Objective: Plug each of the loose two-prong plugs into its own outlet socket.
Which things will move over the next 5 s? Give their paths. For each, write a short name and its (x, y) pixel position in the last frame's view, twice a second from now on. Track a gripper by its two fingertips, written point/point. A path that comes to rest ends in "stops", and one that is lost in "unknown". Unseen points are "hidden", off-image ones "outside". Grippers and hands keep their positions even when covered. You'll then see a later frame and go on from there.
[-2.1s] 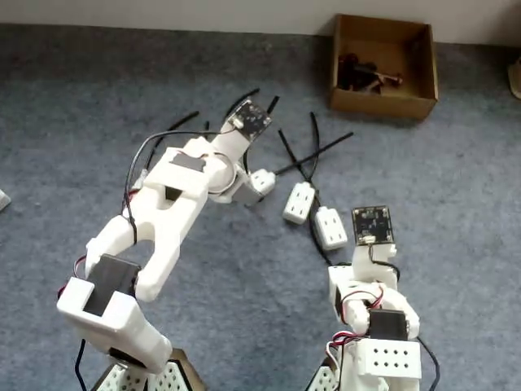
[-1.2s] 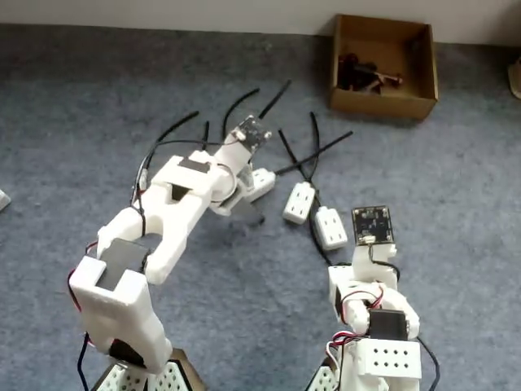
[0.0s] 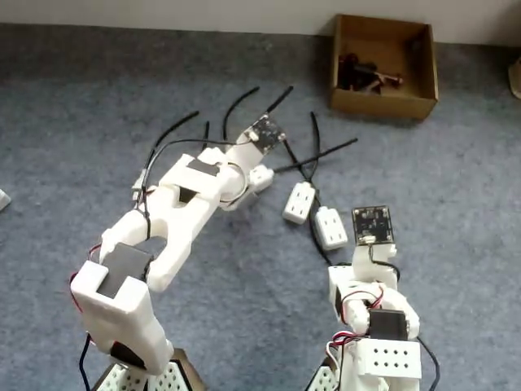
white outlet socket with black cord: (253, 181) (250, 175) (250, 175) (255, 173) (256, 163) (192, 130) (112, 130) (69, 152) (25, 173) (21, 179) (20, 183)
white two-prong plug with black cord: (246, 177) (243, 172) (243, 172) (247, 167) (248, 157) (183, 125) (102, 127) (58, 150) (15, 172) (11, 177) hidden
left gripper: (239, 173)/(257, 194) (239, 169)/(253, 189) (239, 169)/(253, 189) (243, 164)/(257, 184) (243, 155)/(258, 175) (178, 125)/(196, 143) (97, 129)/(119, 142) (54, 154)/(79, 162) (11, 178)/(38, 182) (7, 183)/(35, 184) (5, 190)/(43, 190)

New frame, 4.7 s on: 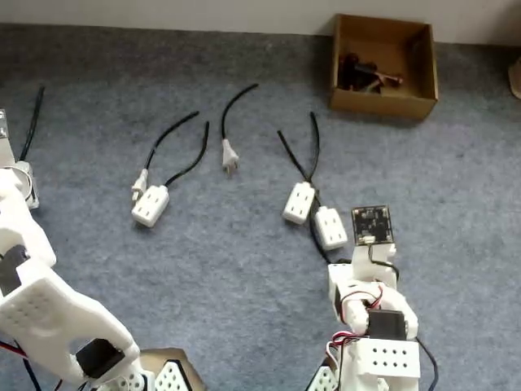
left gripper: (6, 186)/(33, 185) (5, 192)/(49, 194) (1, 199)/(48, 203) (0, 198)/(52, 208) (88, 183)/(133, 210) (123, 190)/(163, 219) (134, 197)/(172, 224) (134, 198)/(171, 222) (132, 197)/(169, 222) (133, 199)/(168, 225) (135, 201)/(167, 228)

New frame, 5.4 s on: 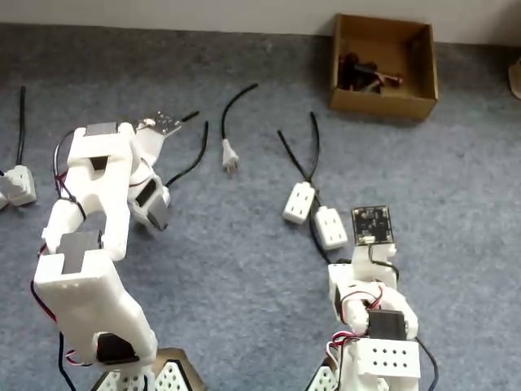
white outlet socket with black cord: (151, 205) (156, 205) (168, 196) (189, 181) (216, 188) (225, 201) (228, 200) (225, 201) (226, 203) (234, 215) (238, 221)
left gripper: (136, 201)/(164, 227) (142, 202)/(162, 224) (153, 194)/(171, 216) (173, 180)/(191, 204) (200, 188)/(215, 213) (210, 200)/(224, 225) (212, 202)/(230, 222) (212, 203)/(235, 217) (213, 204)/(236, 218) (220, 215)/(241, 231) (220, 207)/(242, 223)

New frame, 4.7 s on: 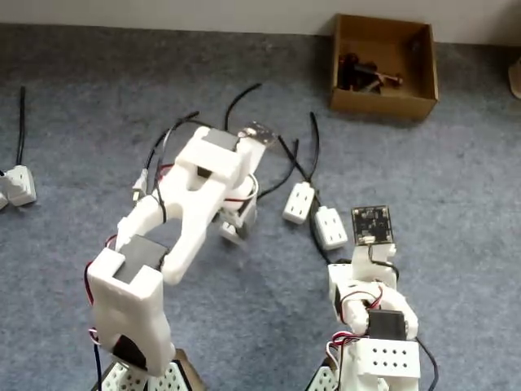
left gripper: (222, 219)/(244, 237) (218, 199)/(240, 214) (217, 189)/(239, 205) (192, 191)/(217, 204) (177, 206)/(203, 216) (157, 209)/(185, 216) (154, 211)/(181, 217) stops
right gripper: (340, 261)/(348, 261) (340, 260)/(348, 259) (340, 258)/(348, 257) (340, 258)/(348, 257) (342, 234)/(350, 234) (339, 251)/(347, 250) (339, 273)/(347, 271) (341, 274)/(349, 272) (342, 281)/(349, 277) (336, 289)/(343, 284) (335, 289)/(342, 284)

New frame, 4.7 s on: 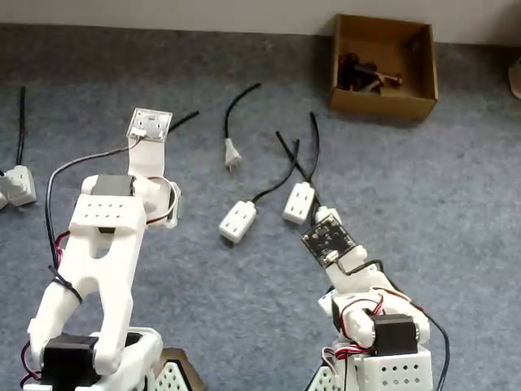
right gripper: (332, 290)/(339, 285) (337, 289)/(343, 284) (341, 287)/(348, 283) (342, 288)/(349, 284) (341, 289)/(349, 285) (343, 290)/(351, 288) (345, 282)/(353, 279) (346, 274)/(354, 271) (348, 275)/(356, 273) (346, 282)/(355, 279) (335, 285)/(343, 281)

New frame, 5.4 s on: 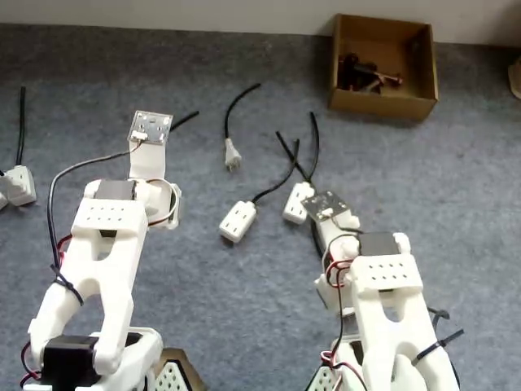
right gripper: (333, 286)/(342, 282) (335, 284)/(345, 279) (338, 282)/(348, 277) stops

